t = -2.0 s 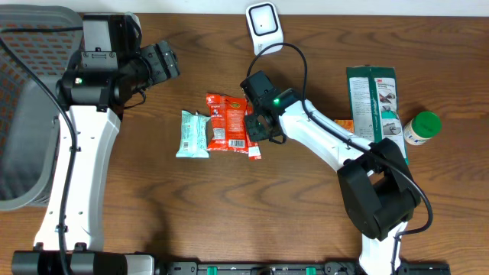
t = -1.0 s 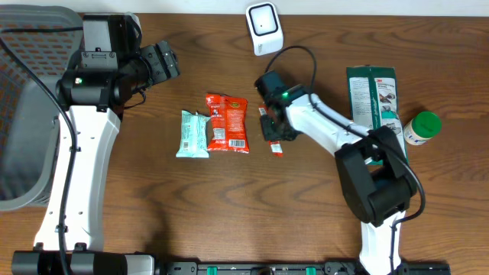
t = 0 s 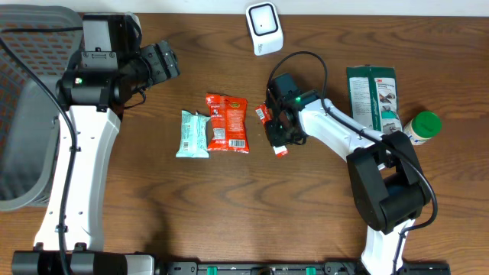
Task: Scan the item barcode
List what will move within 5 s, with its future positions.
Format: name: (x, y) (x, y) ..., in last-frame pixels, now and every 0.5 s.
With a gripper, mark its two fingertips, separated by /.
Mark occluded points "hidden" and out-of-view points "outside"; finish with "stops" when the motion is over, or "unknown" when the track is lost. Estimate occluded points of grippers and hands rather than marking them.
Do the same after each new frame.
red stick sachet: (272, 131) (272, 130) (282, 129) (296, 128) (296, 128) (296, 128) (296, 128) (301, 124) (309, 113) (318, 113) (312, 126)
robot's right gripper: (274, 141)/(281, 139) (277, 142)/(283, 140) (286, 138)/(286, 138) (320, 120)/(320, 120) (306, 128)/(320, 121) (302, 136)/(312, 131) (305, 140)/(309, 138) (315, 138)/(315, 138) (323, 127)/(323, 127) (327, 128)/(327, 128) (318, 138)/(318, 138)

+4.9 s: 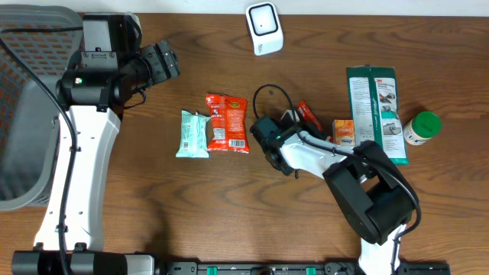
red stick sachet: (316, 124) (293, 135) stops
robot's right gripper: (324, 136)/(324, 136) (297, 152)/(302, 145) (284, 153)/(301, 138) (295, 142)/(318, 133) (293, 143)/(315, 133) (292, 142)/(315, 133) (292, 142)/(316, 133) (288, 144)/(311, 134) (287, 141)/(309, 132) (289, 145)/(308, 138) (287, 149)/(299, 142)

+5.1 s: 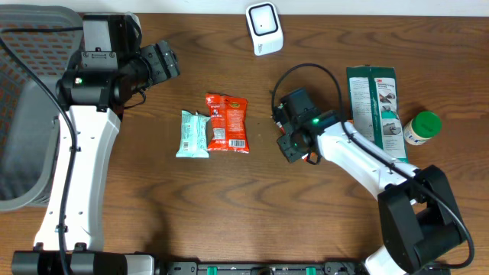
robot's right gripper: (287, 150)/(298, 143) (292, 146)/(298, 142) (291, 147)/(298, 142) (293, 145)/(298, 142) (292, 146)/(300, 141) (286, 147)/(297, 139) (287, 145)/(297, 139) (287, 146)/(296, 140) (290, 143)/(297, 139) (290, 142)/(291, 141) (285, 127)/(285, 127)

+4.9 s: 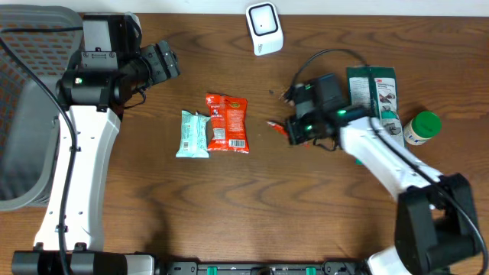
red stick sachet: (292, 134) (287, 147) (287, 147) (286, 147) (284, 147) (283, 147) (283, 148) (280, 150) (276, 143) stops
robot's right gripper: (285, 129)/(285, 129) (279, 135)/(283, 135) (276, 151)/(281, 146) (282, 149)/(287, 144) (283, 151)/(288, 146) (282, 153)/(289, 147) (286, 151)/(286, 151) (282, 150)/(282, 150) (274, 146)/(274, 146) (277, 142)/(284, 142) (285, 138)/(295, 136)

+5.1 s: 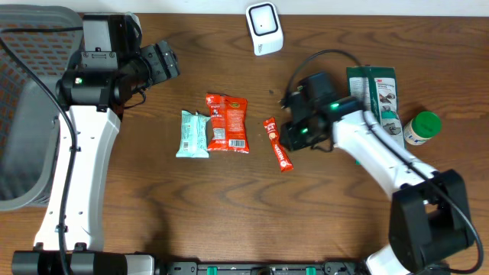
red stick sachet: (278, 144) (278, 144) (278, 144) (278, 144) (278, 142) (296, 114) (296, 49) (270, 29) (267, 20) (270, 15) (267, 20)
robot's right gripper: (281, 143)/(291, 140) (280, 152)/(284, 151) (281, 151)/(289, 147) (275, 152)/(284, 148) (283, 151)/(283, 151) (295, 122)/(295, 122) (295, 59)/(295, 59) (267, 36)/(267, 36) (265, 29)/(265, 29) (269, 20)/(269, 20) (267, 27)/(267, 27)

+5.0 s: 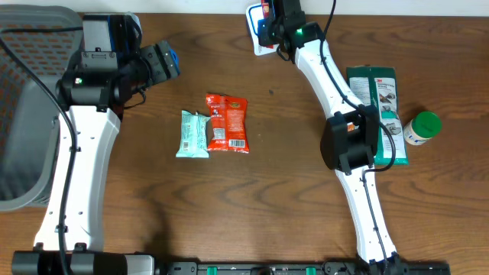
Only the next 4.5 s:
red stick sachet: (267, 20) (279, 20) (363, 41) (384, 91) (377, 107) (371, 123) hidden hidden (370, 126) hidden
robot's left gripper: (141, 68)/(175, 57) (141, 68)/(175, 57) (141, 68)/(175, 57) (141, 68)/(175, 57) (141, 68)/(175, 57) (141, 68)/(175, 57) (141, 68)/(175, 57) (141, 68)/(175, 57) (141, 68)/(175, 57) (147, 89)/(180, 77)
robot's right gripper: (267, 27)/(267, 27) (280, 28)/(280, 28) (362, 53)/(362, 53) (383, 99)/(383, 99) (374, 123)/(379, 123) (369, 118)/(386, 117) (316, 81)/(339, 86) (252, 99)/(280, 98) (217, 115)/(247, 110) (247, 107)/(276, 106)

